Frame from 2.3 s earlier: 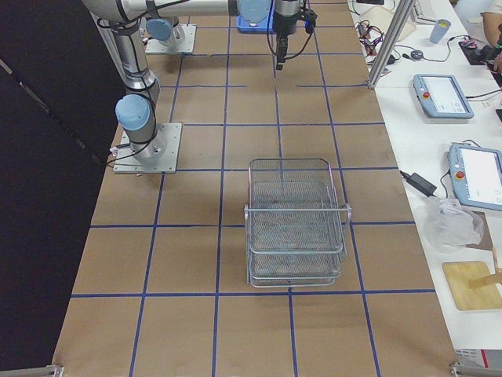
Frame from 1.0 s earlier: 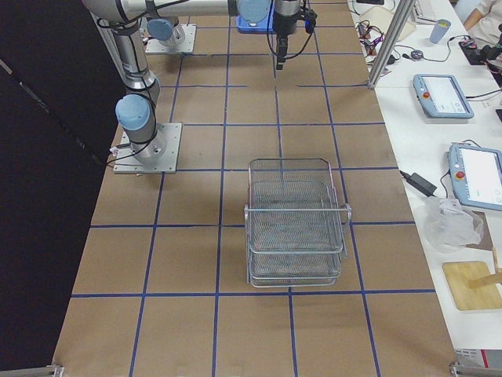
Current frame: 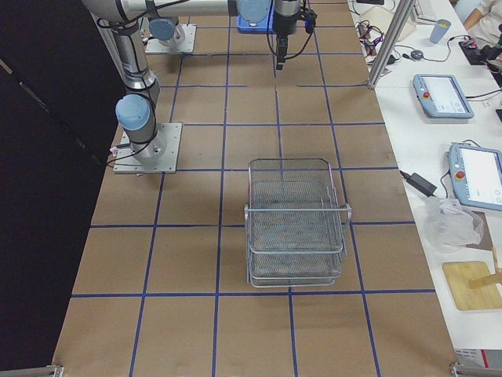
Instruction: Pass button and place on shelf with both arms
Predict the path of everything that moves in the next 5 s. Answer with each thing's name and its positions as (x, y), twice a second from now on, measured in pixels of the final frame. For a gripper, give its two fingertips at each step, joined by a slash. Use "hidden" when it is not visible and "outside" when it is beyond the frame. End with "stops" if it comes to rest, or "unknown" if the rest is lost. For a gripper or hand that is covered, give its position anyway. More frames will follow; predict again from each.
robot's left gripper: outside outside outside outside outside outside outside (274, 0)/outside (275, 6)/(290, 3) (272, 7)/(287, 4) (272, 10)/(286, 8)

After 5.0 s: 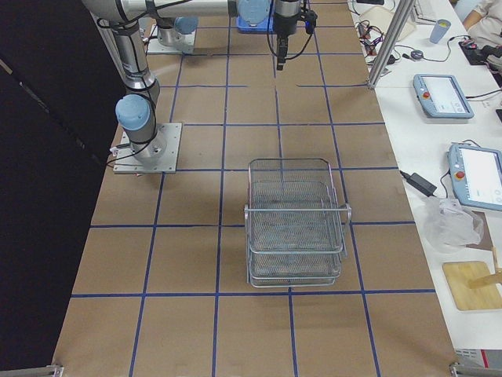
robot's left gripper: (272, 9)/(286, 7) (271, 13)/(285, 11) (271, 14)/(285, 12) (271, 14)/(285, 13) (271, 15)/(285, 13) (271, 16)/(284, 14) (275, 17)/(281, 16) (275, 13)/(282, 12) (278, 7)/(285, 6) (280, 11)/(288, 10) (273, 17)/(281, 17)
robot's right gripper: (280, 54)/(280, 69) (280, 54)/(280, 69) (280, 54)/(280, 69) (280, 54)/(280, 69) (280, 54)/(280, 69) (280, 54)/(280, 69) (280, 54)/(280, 69) (281, 55)/(280, 70) (281, 53)/(280, 69) (278, 49)/(281, 65) (272, 34)/(281, 51)

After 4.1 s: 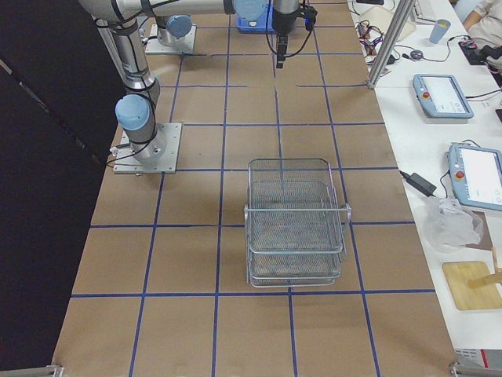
robot's left gripper: (280, 7)/(287, 7) (278, 13)/(286, 12) (271, 19)/(280, 19) (272, 30)/(281, 30) (268, 39)/(277, 39) (263, 43)/(273, 43) stops
robot's right gripper: (280, 52)/(280, 68) (276, 47)/(282, 63) (270, 32)/(282, 48) (255, 41)/(275, 51) (249, 45)/(272, 48) (258, 53)/(280, 53) (251, 50)/(274, 51) (249, 51)/(272, 52) (251, 50)/(273, 51) (257, 51)/(268, 52) (258, 51)/(268, 51)

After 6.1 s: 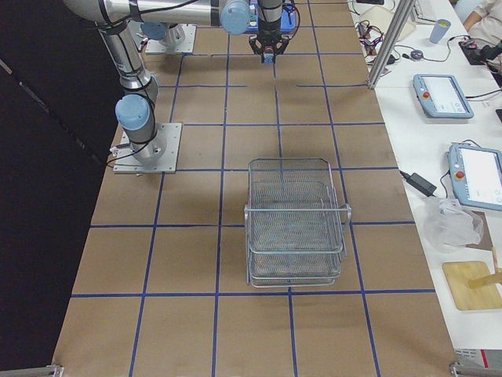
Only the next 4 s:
red and blue push button: (268, 55) (275, 103) (282, 150) (286, 175) stops
robot's left gripper: (273, 27)/(293, 22) (274, 9)/(290, 9) outside outside outside outside stops
robot's right gripper: (266, 66)/(276, 66) (276, 111)/(287, 112) (278, 168)/(290, 170) (280, 182)/(293, 184) (275, 173)/(300, 176) (271, 115)/(296, 121) (269, 60)/(287, 70) (277, 50)/(286, 64) (278, 57)/(279, 73)

